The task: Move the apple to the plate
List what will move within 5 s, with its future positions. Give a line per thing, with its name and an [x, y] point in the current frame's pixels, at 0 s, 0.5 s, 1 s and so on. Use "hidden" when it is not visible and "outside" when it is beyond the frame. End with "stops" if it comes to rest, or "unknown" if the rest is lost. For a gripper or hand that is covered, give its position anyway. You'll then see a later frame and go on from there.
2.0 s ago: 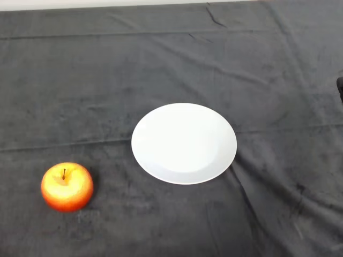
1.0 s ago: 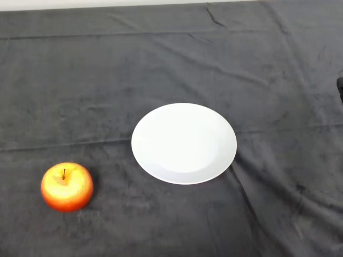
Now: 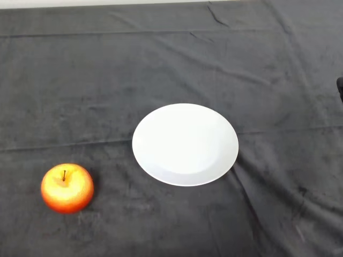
red-yellow apple: [65, 191] [65, 191] [65, 191] [65, 191] [65, 191] [65, 191] [65, 191] [65, 191] [68, 183] [70, 176] [102, 123]
robot's left hand: outside outside outside outside [11, 145] [54, 130] [74, 158] [61, 167] [75, 180] [78, 179] [111, 126]

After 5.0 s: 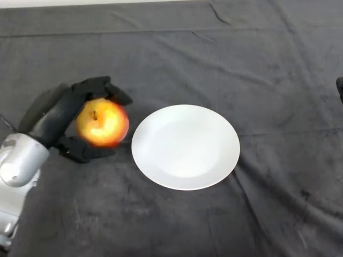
red-yellow apple: [102, 123] [153, 140] [181, 160] [189, 160] [191, 157] stops
robot's left hand: [111, 126] [163, 143] [190, 165] [197, 165] [191, 157] [193, 154] [104, 91] [29, 54] outside outside outside

